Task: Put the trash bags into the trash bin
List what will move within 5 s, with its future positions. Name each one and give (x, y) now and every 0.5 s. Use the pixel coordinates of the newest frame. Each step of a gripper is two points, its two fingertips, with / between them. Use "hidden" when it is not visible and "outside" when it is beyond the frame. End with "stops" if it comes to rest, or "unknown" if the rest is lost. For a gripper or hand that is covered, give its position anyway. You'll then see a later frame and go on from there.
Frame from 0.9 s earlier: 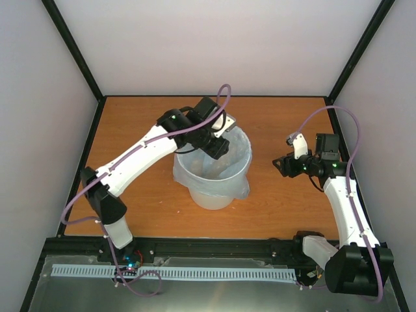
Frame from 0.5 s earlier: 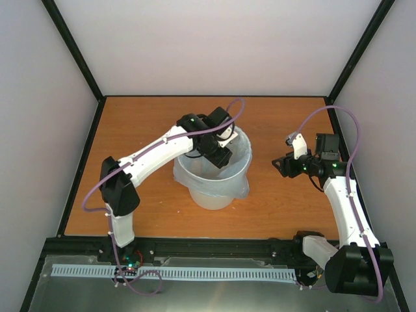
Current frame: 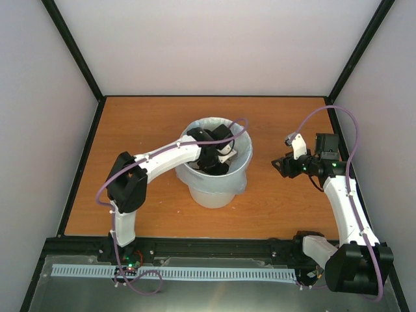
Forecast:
robot's left gripper: (214, 174)/(224, 181) (216, 177)/(225, 185) (215, 186)/(225, 193) (214, 192)/(223, 199) (213, 193)/(223, 201) (212, 193)/(222, 200) (211, 193)/(221, 200) (212, 188)/(222, 196) (213, 183)/(224, 190) (227, 166)/(237, 174) (235, 147)/(247, 158)
robot's right gripper: (273, 163)/(286, 156) (272, 163)/(286, 156) (272, 163)/(286, 157) (275, 143)/(288, 134) (263, 145)/(273, 133) (251, 156)/(260, 143) (250, 160)/(259, 147) stops

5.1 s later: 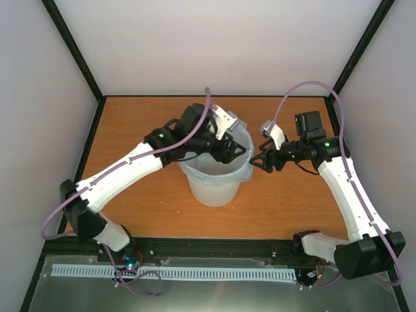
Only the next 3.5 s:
robot's left gripper: (233, 140)/(246, 152) (154, 122)/(174, 124) (167, 157)/(183, 156) (176, 168)/(189, 168) (170, 175)/(184, 175) (152, 150)/(173, 152) (136, 138)/(163, 142) (138, 144)/(165, 149)
robot's right gripper: (250, 162)/(260, 149) (258, 157)/(270, 146) (252, 165)/(263, 156) (247, 172)/(258, 166) (253, 170)/(265, 163) (264, 160)/(281, 150) (276, 134)/(303, 126) (282, 134)/(310, 130)

